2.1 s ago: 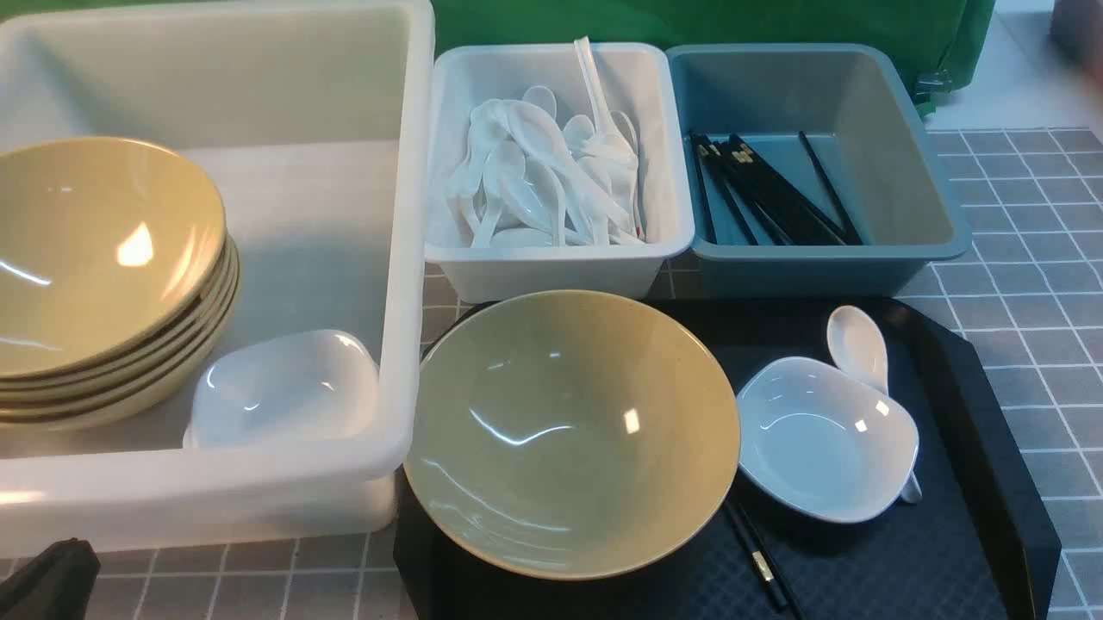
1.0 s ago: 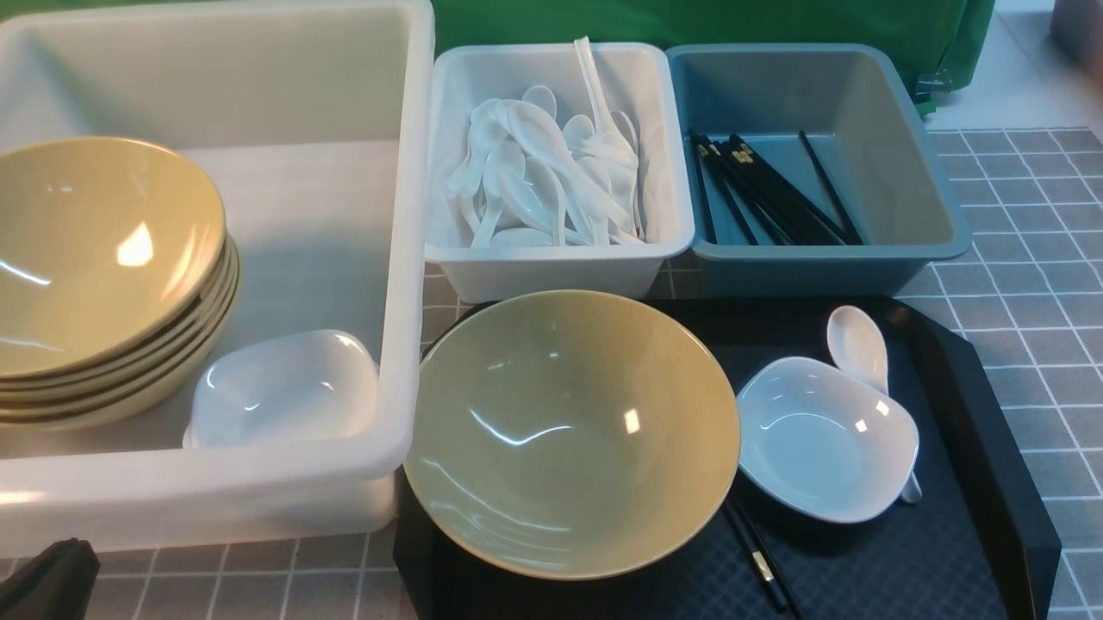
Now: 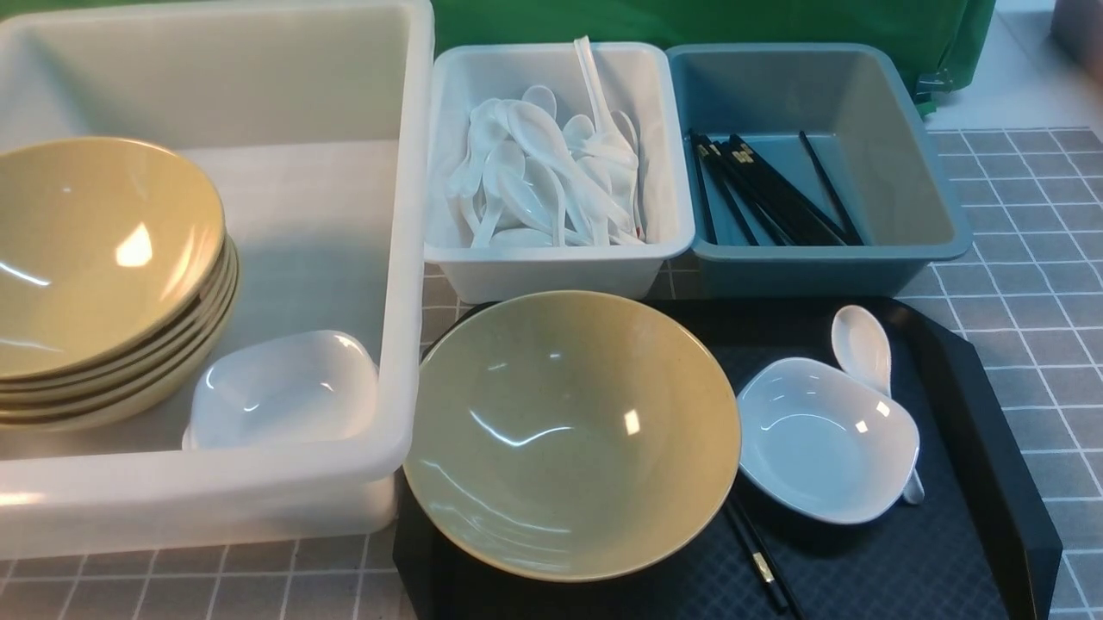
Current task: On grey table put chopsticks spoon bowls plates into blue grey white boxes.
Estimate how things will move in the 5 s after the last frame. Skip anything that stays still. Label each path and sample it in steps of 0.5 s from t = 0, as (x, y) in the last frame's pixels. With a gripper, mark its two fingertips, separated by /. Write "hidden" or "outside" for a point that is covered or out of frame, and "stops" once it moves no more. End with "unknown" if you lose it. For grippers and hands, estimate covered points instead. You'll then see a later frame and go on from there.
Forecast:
large yellow bowl: (570, 434) (570, 434) (593, 438) (616, 442) (626, 444) (638, 446) (665, 415) (554, 256) (62, 195) (53, 243) (55, 243)
small white dish: (827, 439) (827, 439) (827, 439) (827, 439) (827, 439) (837, 438) (857, 436) stops
robot's left gripper: outside outside (572, 313)/(573, 313) (712, 470)/(713, 470) (602, 312)/(631, 338) (535, 340)/(581, 377) (567, 349)/(574, 354) (420, 49)/(422, 50) outside outside (54, 71)/(64, 72)
robot's right gripper: outside outside outside outside outside outside outside outside outside outside (1048, 489)/(1093, 481)

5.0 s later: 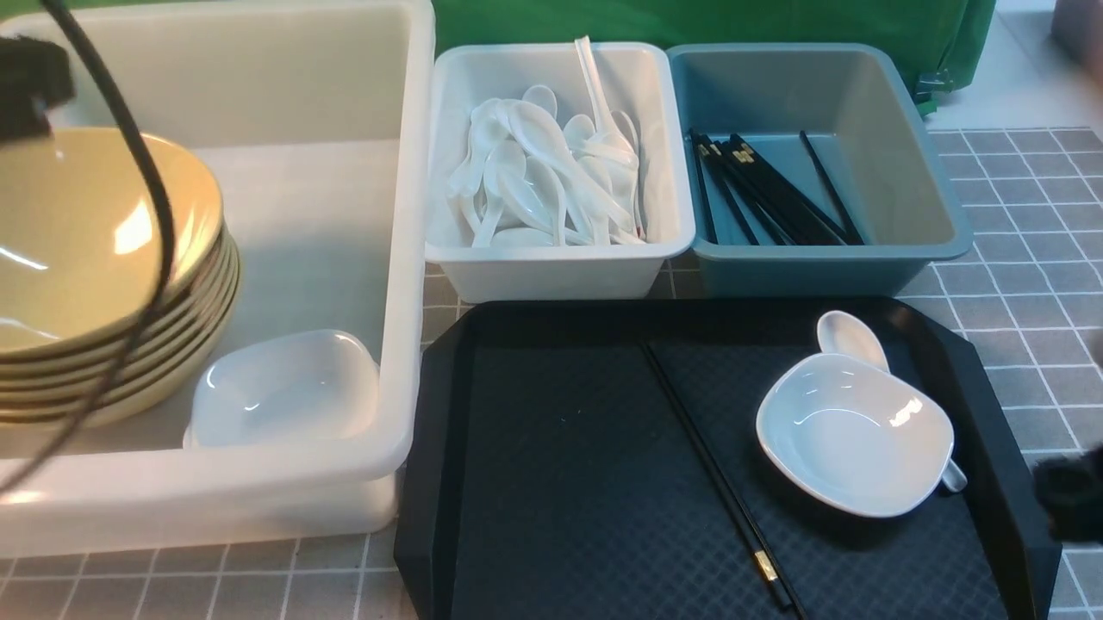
small white dish: (857, 436) (857, 434) (832, 383) (689, 234) (461, 325) (279, 398) stops
white soup spoon: (888, 396) (889, 395) (896, 393) (894, 393) (891, 394) (889, 394) (890, 396) (848, 334) (662, 68) (601, 150) (584, 172)
robot's left gripper: (54, 71)/(64, 72) (121, 384)/(122, 384) (70, 402)/(71, 402) (55, 385)/(55, 385) (56, 385)/(57, 385) (59, 387)/(59, 387) (57, 382)/(57, 382) stops
robot's right gripper: (1048, 489)/(1093, 481) (903, 406)/(951, 390) (934, 371)/(945, 367) (672, 104)/(679, 102) (350, 272)/(367, 264) (597, 171)/(646, 137) (852, 414)/(902, 391) (861, 389)/(880, 380) (598, 37)/(636, 20) (672, 247)/(730, 223) (681, 488)/(725, 456)

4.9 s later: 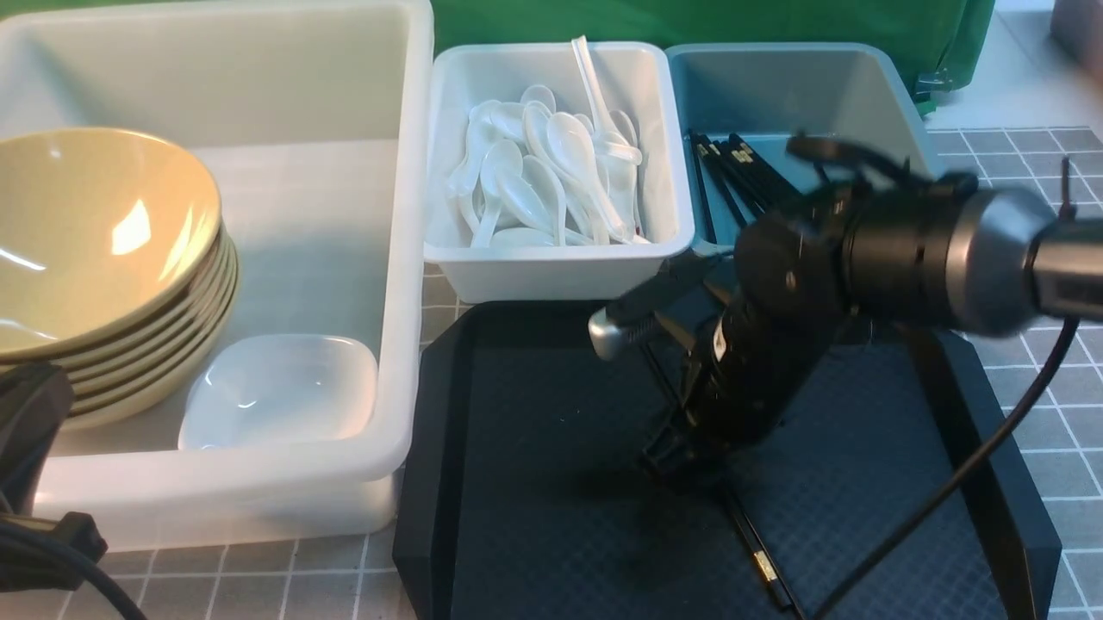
pair of black chopsticks: (722, 482) (735, 462) (760, 140) (768, 168) (769, 195) stops
robot's left gripper: (56, 379)/(56, 379) (56, 379)/(56, 379) (56, 379)/(56, 379) (56, 379)/(56, 379) (57, 379)/(57, 379) (57, 379)/(57, 379) (63, 385)/(63, 385) (65, 388)/(65, 388) (66, 388)/(66, 388) (34, 468)/(34, 468) (92, 555)/(92, 555)
robot's right gripper: (675, 480)/(725, 444) (703, 468)/(714, 459) (726, 62)/(740, 53) (830, 8)/outside outside (1045, 514)/(1050, 511) outside outside stops

